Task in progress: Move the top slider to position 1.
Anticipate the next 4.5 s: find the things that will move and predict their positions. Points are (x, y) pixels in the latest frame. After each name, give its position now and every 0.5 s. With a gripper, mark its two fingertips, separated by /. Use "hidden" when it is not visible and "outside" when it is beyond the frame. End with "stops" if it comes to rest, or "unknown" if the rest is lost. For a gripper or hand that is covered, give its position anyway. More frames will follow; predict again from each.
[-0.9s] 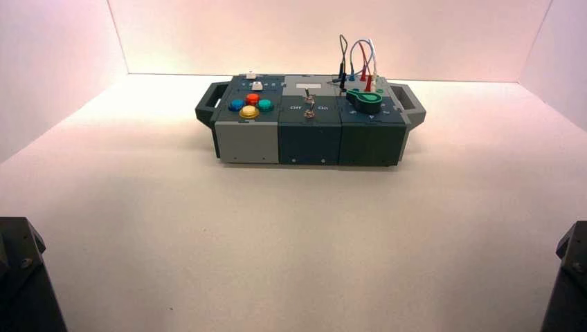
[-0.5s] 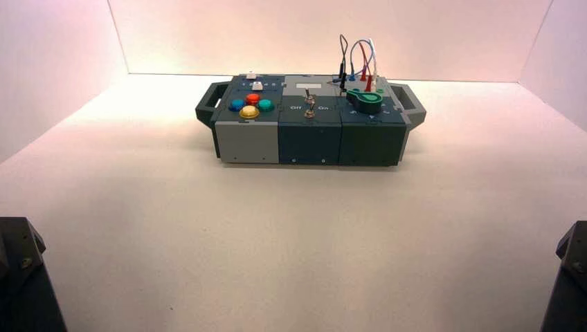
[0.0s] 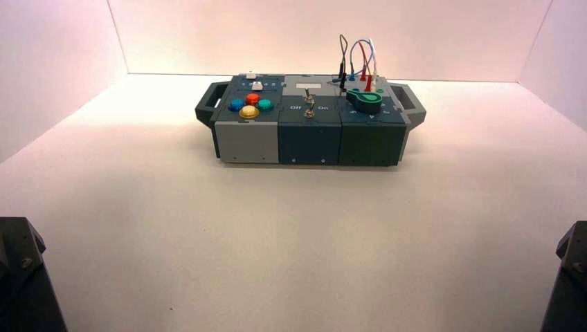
robot's left gripper: outside outside outside (241, 27)/(241, 27) (248, 36)/(248, 36) (254, 49)/(254, 49) (258, 63)/(258, 63) (256, 64)/(256, 64) (252, 72)/(253, 72) (247, 62)/(247, 62)
robot's right gripper: outside outside (487, 1)/(487, 1) outside (415, 3)/(416, 3) stops

